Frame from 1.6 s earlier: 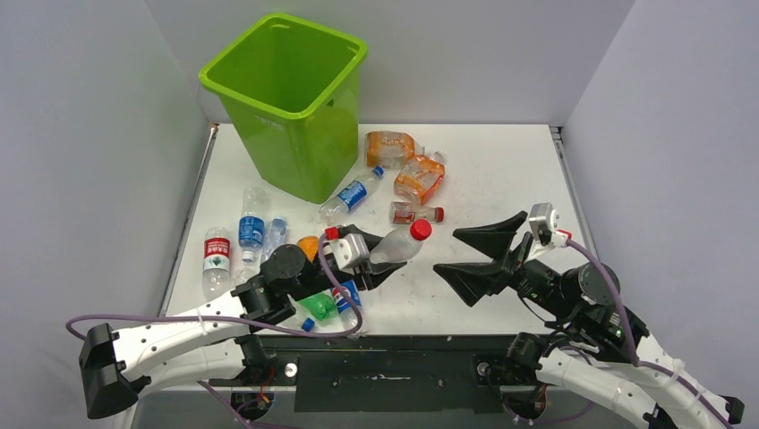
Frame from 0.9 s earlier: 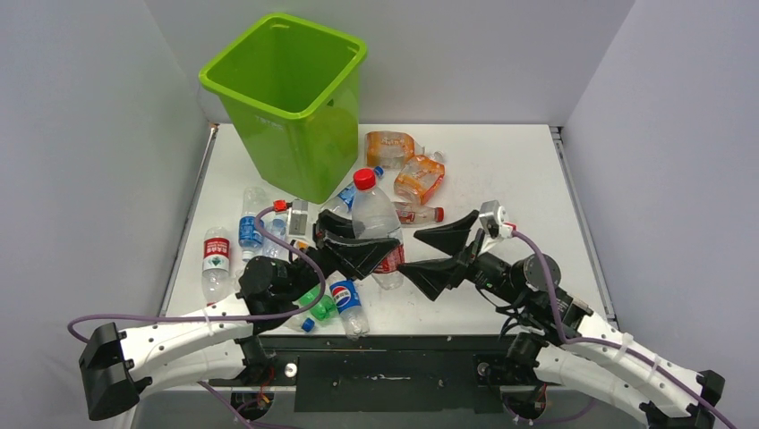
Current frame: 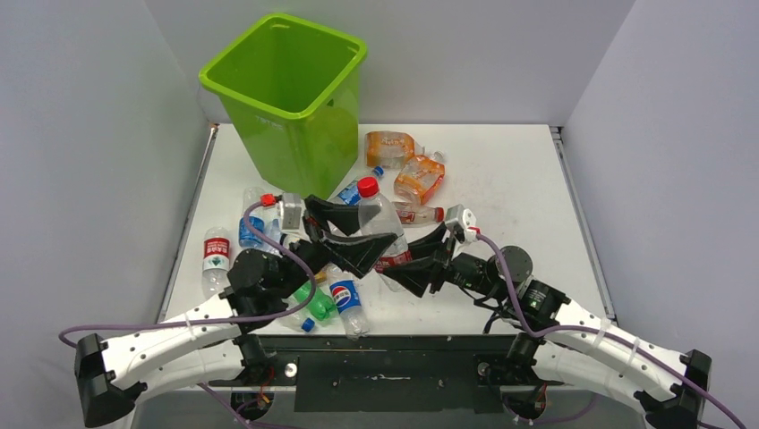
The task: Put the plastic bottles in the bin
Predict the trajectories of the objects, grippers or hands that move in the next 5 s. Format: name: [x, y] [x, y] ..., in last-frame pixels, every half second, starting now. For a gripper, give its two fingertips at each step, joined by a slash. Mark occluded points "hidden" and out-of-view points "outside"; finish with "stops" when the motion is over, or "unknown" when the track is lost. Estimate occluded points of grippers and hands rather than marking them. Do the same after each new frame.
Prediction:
large clear bottle with red cap: [384, 235] [385, 235] [381, 224] [340, 136] [321, 64] [315, 66] hidden hidden hidden hidden hidden
robot's left gripper: [379, 206]/[394, 231] [363, 163]/[384, 178] [379, 183]/[387, 189] [318, 102]/[331, 106] [261, 0]/outside outside [283, 56]/[338, 76] [292, 211]/[329, 223] [268, 219]/[304, 224] stops
robot's right gripper: [384, 266]/[390, 251] [389, 263]/[397, 248] [386, 267]/[399, 243] [407, 254]/[432, 227] [422, 247]/[452, 234] [421, 246]/[453, 236] [418, 243]/[452, 235] [384, 266]/[413, 252] [348, 253]/[375, 238] [350, 261]/[377, 243] [354, 262]/[374, 248]

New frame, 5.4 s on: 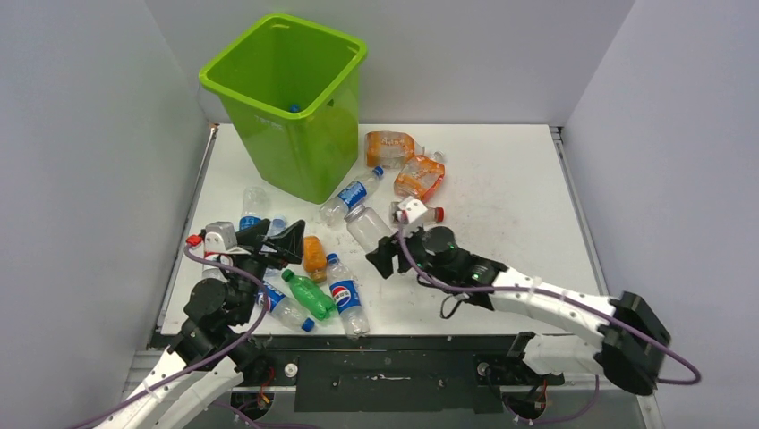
clear unlabelled wide-mouth bottle: [370, 230] [380, 238] [389, 247] [395, 253] [395, 254] [393, 254] [385, 242] [373, 219] [367, 172] [286, 101] [287, 70]
robot's left gripper: [269, 218]/[302, 219] [333, 217]/[355, 224] [365, 215]/[378, 225] [375, 218]/[389, 228] [385, 222]/[394, 231] [386, 223]/[395, 232] [376, 210]/[387, 223] [361, 185]/[373, 197] [351, 138]/[367, 150] [247, 71]/[270, 66] [249, 38]/[271, 30]
robot's right gripper: [369, 254]/[390, 238] [390, 278]/[404, 256] [389, 275]/[401, 252] [388, 278]/[401, 255] [388, 278]/[400, 256] [382, 275]/[398, 248] [378, 262]/[395, 238] [379, 256]/[400, 241] [406, 256]/[432, 249] [419, 256]/[449, 252] [428, 251]/[459, 248]

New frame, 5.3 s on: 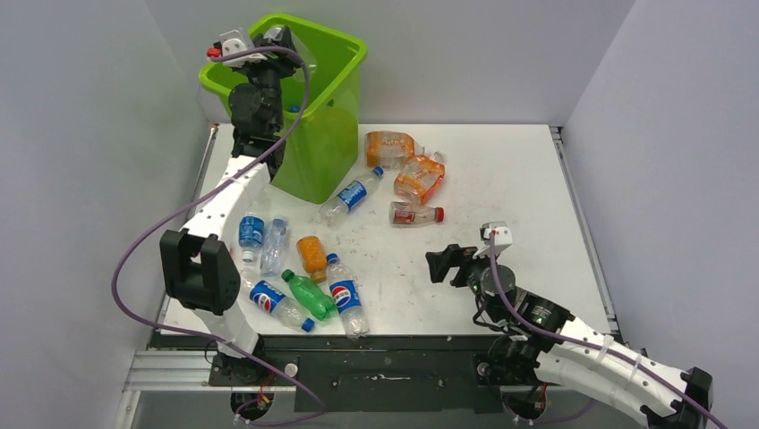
Pepsi bottle with blue cap: [346, 296] [346, 296] [346, 296] [346, 296] [346, 296] [346, 296] [346, 296] [348, 295] [353, 292] [370, 276] [404, 242]
robot's left gripper: [263, 33]/[284, 27] [274, 33]/[294, 27] [283, 15]/[324, 11] [306, 32]/[357, 41] [326, 153]/[368, 162] [303, 225]/[340, 236] [282, 227]/[319, 233] [282, 228]/[319, 232] [281, 228]/[318, 232] [281, 229]/[318, 233] [314, 231]/[344, 238]
robot's right gripper: [428, 253]/[460, 250] [426, 263]/[458, 260] [429, 264]/[461, 260] [437, 261]/[467, 262] [437, 259]/[468, 257] [389, 283]/[418, 272] [328, 299]/[355, 283] [343, 317]/[372, 298] [347, 318]/[377, 299] [373, 306]/[392, 295] [395, 274]/[414, 265]

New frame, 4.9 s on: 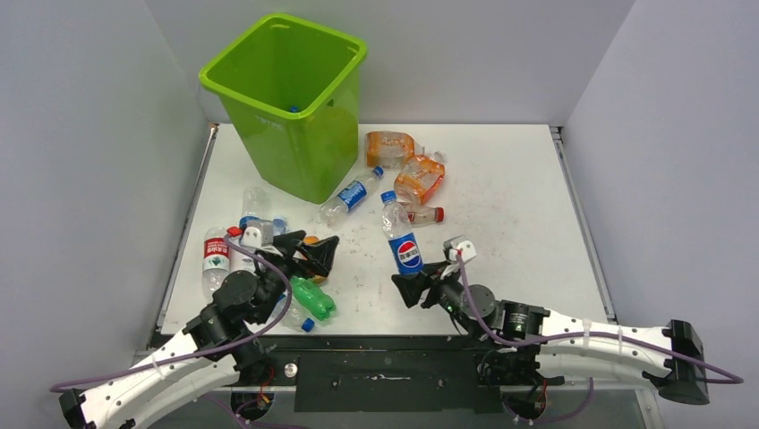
Pepsi bottle with blue cap: [403, 243] [398, 242] [388, 246] [376, 252] [367, 259] [372, 268] [375, 268] [391, 267] [401, 267] stops
robot's left gripper: [306, 231]/[338, 236] [357, 229]/[378, 243] [378, 237]/[396, 256] [381, 244]/[388, 253] [371, 255]/[377, 269] [374, 262]/[379, 277] [377, 264]/[382, 278] [344, 233]/[363, 267] [344, 184]/[373, 209] [381, 202]/[404, 224] [391, 214]/[410, 232]
robot's right gripper: [394, 276]/[413, 266] [388, 276]/[404, 263] [379, 280]/[394, 265] [367, 288]/[391, 262] [373, 273]/[395, 244] [358, 255]/[379, 233] [358, 254]/[372, 238] [377, 252]/[394, 236] [383, 256]/[400, 239] stops

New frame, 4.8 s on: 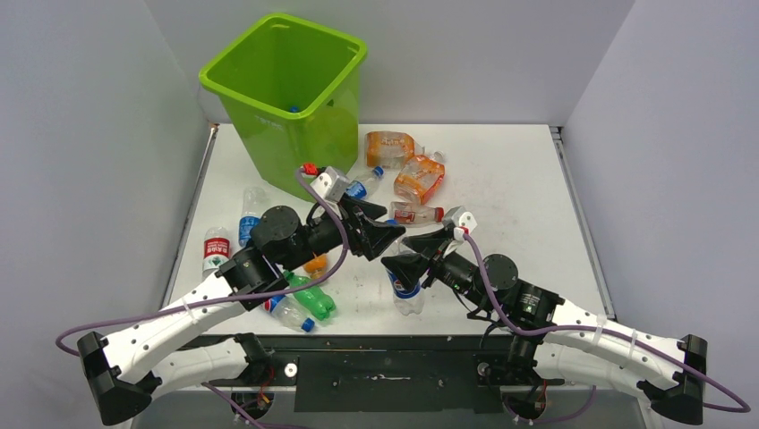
Pepsi bottle with blue cap: [402, 267] [403, 266] [390, 250] [325, 150] [257, 21] hidden hidden [288, 110] stops
robot's left gripper: [387, 210]/[404, 226] [399, 224]/[407, 232] [390, 216]/[398, 224] [297, 112]/[311, 117] outside outside [275, 4]/[333, 3] [272, 177]/[316, 184] [282, 229]/[319, 233] stops
robot's right gripper: [384, 256]/[401, 239] [384, 256]/[401, 240] [379, 259]/[404, 234] [415, 248]/[439, 221] [418, 248]/[448, 234] [417, 249]/[449, 237] [412, 250]/[445, 238] [412, 238]/[449, 233] [427, 216]/[457, 226] [437, 174]/[462, 190] [432, 169]/[452, 185]

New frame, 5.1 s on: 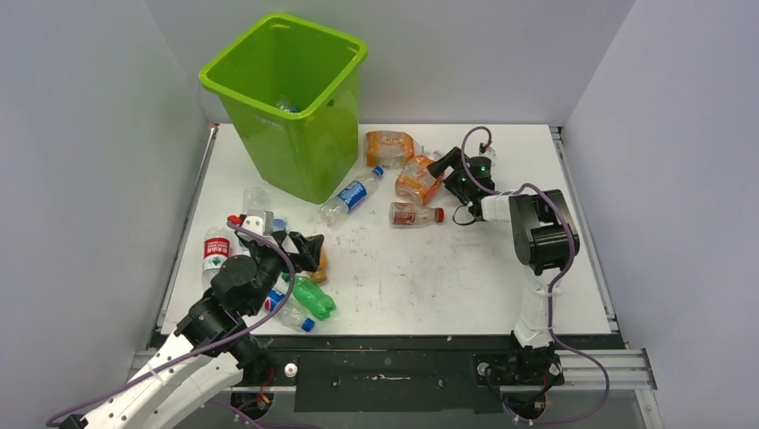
crushed bottle with orange label: [420, 178] [420, 178] [419, 184] [428, 161] [394, 221] [386, 277] [376, 280] [374, 281] [378, 278] [382, 272] [384, 270]
robot's left gripper: [286, 231]/[322, 235] [287, 228]/[322, 232] [287, 229]/[322, 232] [284, 228]/[319, 233] [291, 228]/[324, 235] [356, 248]/[370, 274] [369, 263]/[372, 271] [367, 263]/[369, 272] [363, 248]/[370, 275] [351, 194]/[370, 214] [370, 218]/[387, 231]
robot's right gripper: [430, 167]/[449, 183] [428, 169]/[441, 181] [430, 181]/[435, 187] [441, 157]/[447, 163] [405, 217]/[412, 213] [398, 265]/[403, 257] [385, 271]/[393, 257] [380, 295]/[393, 265] [378, 294]/[382, 281] [382, 282]/[389, 271] [382, 283]/[389, 271]

